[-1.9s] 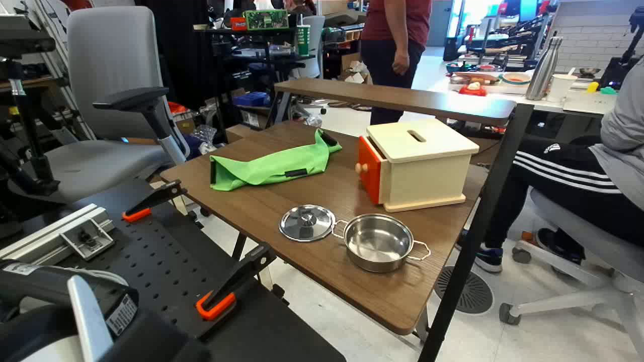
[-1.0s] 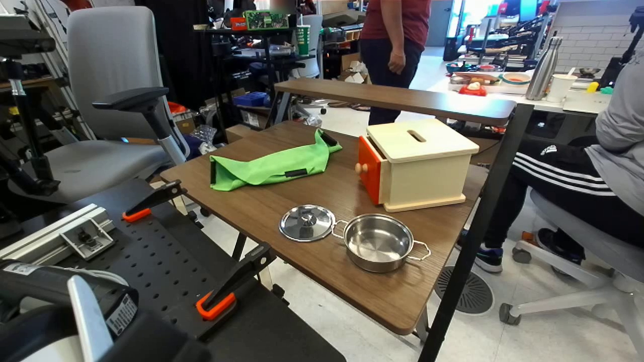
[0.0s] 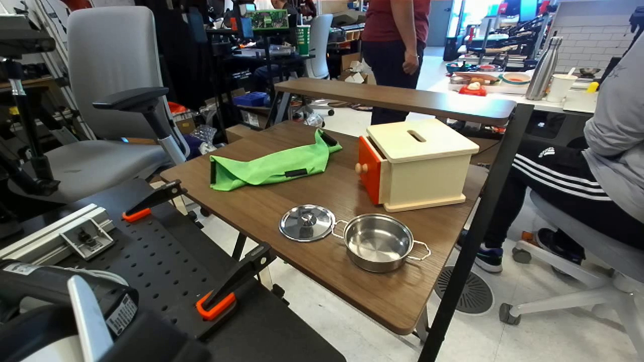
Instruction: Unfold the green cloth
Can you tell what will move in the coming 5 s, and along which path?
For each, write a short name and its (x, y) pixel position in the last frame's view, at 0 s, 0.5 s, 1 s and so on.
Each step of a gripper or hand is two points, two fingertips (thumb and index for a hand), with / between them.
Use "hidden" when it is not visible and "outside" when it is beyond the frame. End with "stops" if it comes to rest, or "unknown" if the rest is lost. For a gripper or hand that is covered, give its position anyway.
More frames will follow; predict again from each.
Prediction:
bystander's hand: (404, 69)/(409, 74) (400, 78)/(405, 83) (400, 85)/(405, 89) stops
gripper: (245, 37)/(202, 41) (266, 77)/(226, 77) (277, 113)/(245, 104) (288, 135)/(264, 123) (300, 152)/(279, 139) (306, 166)/(286, 151) (312, 173)/(292, 159) (316, 178)/(295, 164) (312, 179)/(292, 165) (312, 179)/(292, 166) (317, 174)/(297, 160)

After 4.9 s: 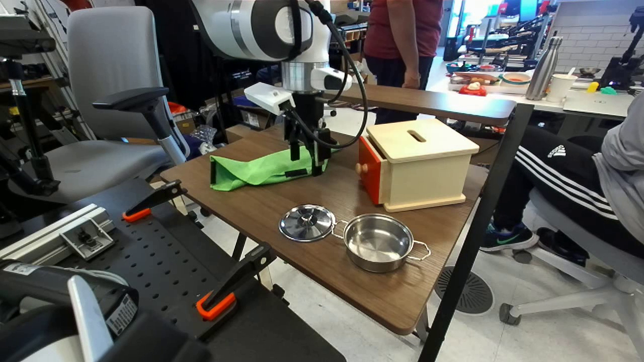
gripper: (316, 175)/(296, 161) (315, 174)/(296, 161) (316, 178)/(300, 166) (314, 179)/(309, 175) (308, 173)/(308, 173) (292, 152)/(291, 151) (286, 127)/(285, 127) (291, 120)/(291, 120) (285, 134)/(285, 133) (279, 136)/(279, 136) (276, 132)/(275, 132)

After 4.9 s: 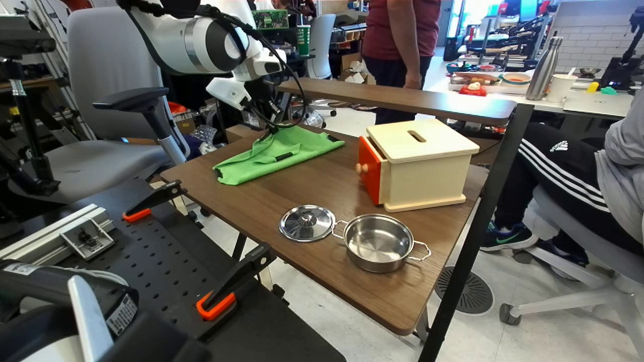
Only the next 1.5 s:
gripper: (275, 132)/(274, 131) (286, 140)/(278, 135) stops

